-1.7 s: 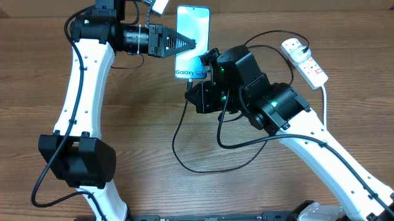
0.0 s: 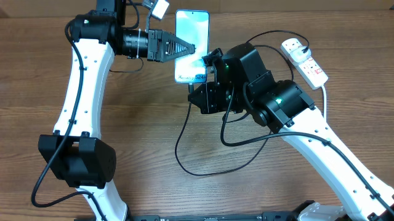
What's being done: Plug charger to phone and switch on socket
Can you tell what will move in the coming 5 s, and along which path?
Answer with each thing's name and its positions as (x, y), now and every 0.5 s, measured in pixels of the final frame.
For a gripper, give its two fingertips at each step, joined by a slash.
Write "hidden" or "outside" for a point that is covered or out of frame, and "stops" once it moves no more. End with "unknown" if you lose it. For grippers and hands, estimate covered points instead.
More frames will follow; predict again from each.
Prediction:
Galaxy phone with blue screen: (192, 47) (190, 46) (186, 55) (182, 73) (186, 91) (186, 94) (183, 95) stops
black charger cable: (241, 100) (240, 100) (238, 103) (237, 109) (239, 113) stops
robot's left gripper: (193, 49)/(193, 49) (192, 48)/(192, 48) (188, 53)/(188, 53) (183, 77)/(183, 77) (186, 92)/(186, 92) (183, 94)/(186, 94) (177, 95)/(183, 94) (170, 96)/(179, 95) (169, 86)/(178, 85) (146, 45)/(178, 41) (144, 46)/(176, 42)
robot's right gripper: (192, 97)/(192, 97) (191, 94)/(191, 94) (185, 89)/(206, 87) (238, 77)/(265, 90) (267, 75)/(294, 93) (266, 76)/(294, 94) (266, 76)/(294, 94) (266, 76)/(294, 94) (261, 79)/(291, 94) (306, 46)/(333, 64) (327, 38)/(354, 56)

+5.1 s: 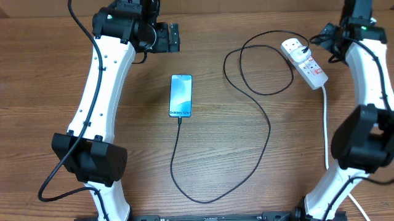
robot's right gripper: (325, 42)/(351, 58) (313, 60)/(338, 73) (318, 59)/(340, 75) (314, 57)/(336, 73) (315, 56)/(337, 72) (315, 57)/(337, 73) (314, 59)/(336, 74) (313, 59)/(335, 74) (312, 59)/(334, 75) (309, 61)/(331, 77) (314, 64)/(336, 82)

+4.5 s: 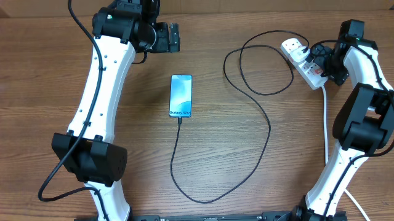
robot's right gripper: (309, 61)/(331, 77) (314, 64)/(336, 82) (335, 53)/(364, 77) (311, 108)/(344, 126) (299, 141)/(332, 159) (299, 141)/(331, 159) (298, 146)/(331, 165) (299, 140)/(332, 156) (295, 136)/(328, 145) (283, 139)/(316, 138) (278, 134)/(309, 130)

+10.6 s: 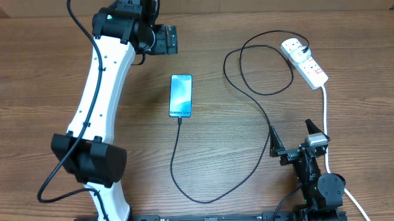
robot's left gripper: (140, 48)/(173, 45) (112, 75)/(149, 71) (93, 130)/(131, 127) (107, 125)/(143, 130) (114, 131)/(149, 138) (126, 126)/(158, 138) (126, 130)/(159, 143) (114, 125)/(148, 130) (106, 125)/(140, 127) (102, 130)/(135, 128) (99, 132)/(132, 129)

